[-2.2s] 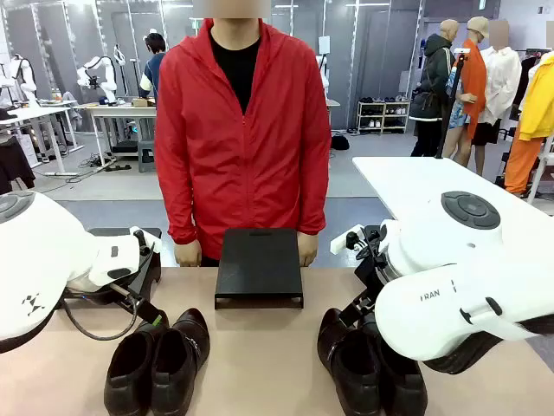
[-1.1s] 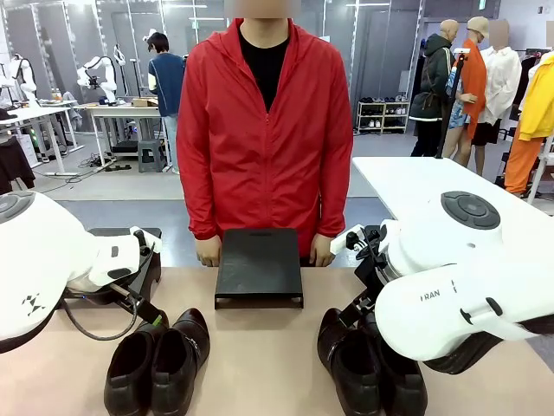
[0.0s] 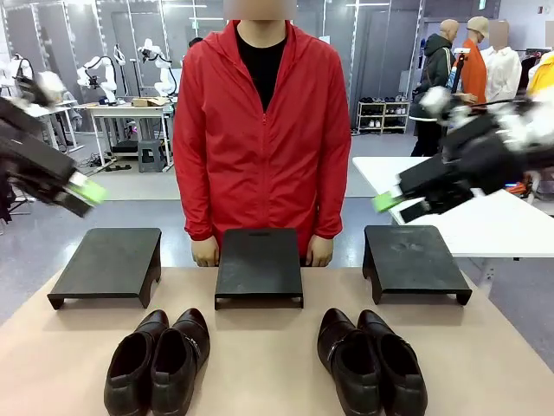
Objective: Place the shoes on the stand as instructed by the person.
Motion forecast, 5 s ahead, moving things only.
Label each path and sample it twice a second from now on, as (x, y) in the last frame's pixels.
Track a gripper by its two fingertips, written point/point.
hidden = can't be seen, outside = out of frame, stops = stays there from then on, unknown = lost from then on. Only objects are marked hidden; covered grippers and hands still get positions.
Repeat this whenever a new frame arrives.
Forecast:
robot's left gripper: (102, 201)/(90, 212) outside outside outside outside outside outside outside outside (23, 232)/(11, 268) (136, 272)/(95, 293)
robot's right gripper: (400, 219)/(376, 207) outside outside stops

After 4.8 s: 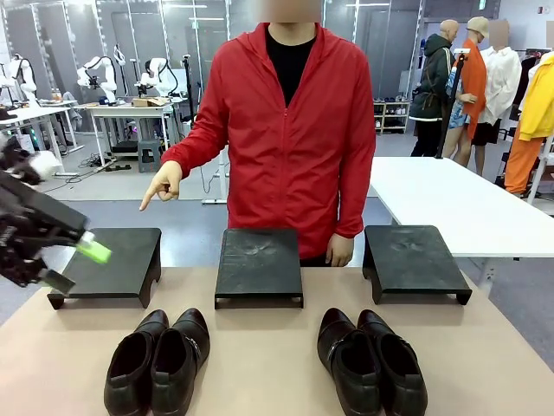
pair of black dress shoes: (157, 363) (157, 363) (157, 363) (157, 363) (157, 363) (157, 363) (157, 362) (144, 345) (107, 302) (77, 268) (74, 263)
robot's left gripper: (106, 260)/(73, 287) (155, 304)/(108, 315) (160, 331)/(111, 337) (167, 343)/(119, 348) (170, 359)/(126, 363) (162, 371)/(150, 372) (159, 372)/(154, 372) (156, 351)/(152, 351) (96, 286)/(92, 286) (74, 272)/(70, 272) (73, 279)/(69, 279)

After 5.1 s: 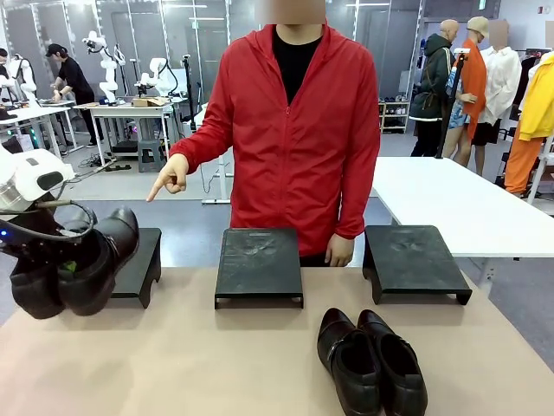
pair of black dress shoes: (74, 263) (72, 231) (84, 237) (96, 242) (107, 248) stops
robot's left gripper: (71, 272)/(67, 272) (68, 239)/(64, 239) (93, 240)/(90, 240) (100, 245)/(97, 245) (102, 251)/(99, 251) (112, 252)/(90, 251) (120, 242)/(88, 242) (115, 240)/(79, 240) (117, 241)/(80, 241) (117, 241)/(81, 241) (99, 226)/(60, 228)

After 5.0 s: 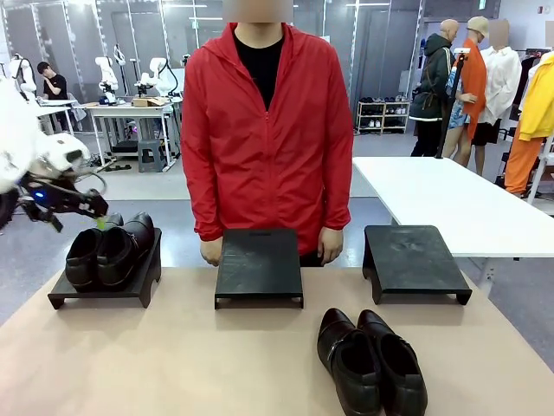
robot's left gripper: (99, 226)/(60, 228) outside outside outside stops
robot's right gripper: outside outside outside outside outside outside outside outside outside (491, 248)/(450, 214) (452, 276)/(399, 258)

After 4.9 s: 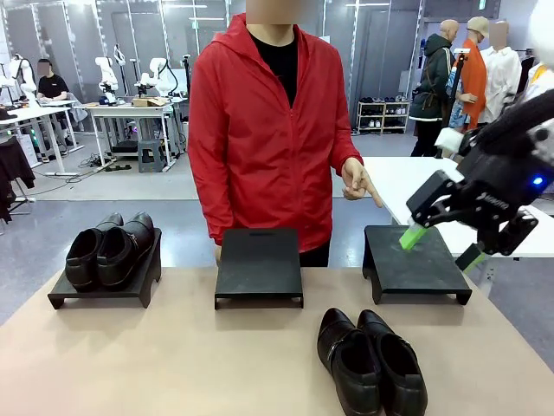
pair of black dress shoes: (372, 364) (372, 364) (372, 364) (372, 364) (372, 364) (372, 364) (371, 364) (369, 361) (402, 287) (435, 264) (435, 270)
robot's right gripper: (456, 270)/(404, 249) (434, 304)/(382, 293) (415, 329)/(366, 323) (403, 351)/(355, 347) (398, 367)/(351, 365) (379, 373)/(363, 373) (377, 376)/(367, 376) (374, 367)/(371, 367) (411, 291)/(407, 291) (443, 272)/(439, 272) (443, 276)/(439, 276)

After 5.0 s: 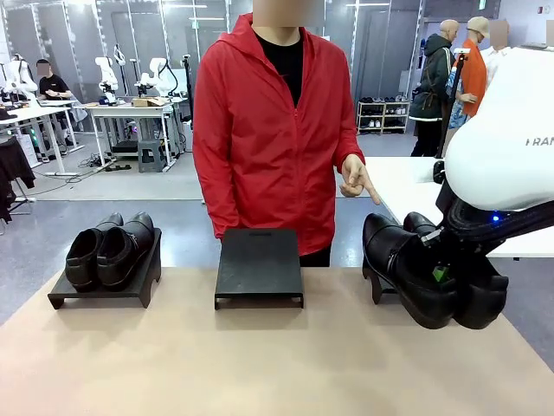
pair of black dress shoes: (435, 270) (442, 233) (440, 218) (430, 220) (419, 226) (414, 231) (411, 236) (410, 240) (412, 246) stops
robot's right gripper: (443, 276)/(439, 276) (454, 233)/(450, 233) (447, 225)/(444, 226) (436, 228)/(433, 228) (424, 234)/(421, 234) (419, 240)/(416, 239) (416, 244)/(414, 244) (426, 244)/(403, 241) (427, 237)/(401, 234) (432, 235)/(397, 231) (432, 235)/(397, 231)

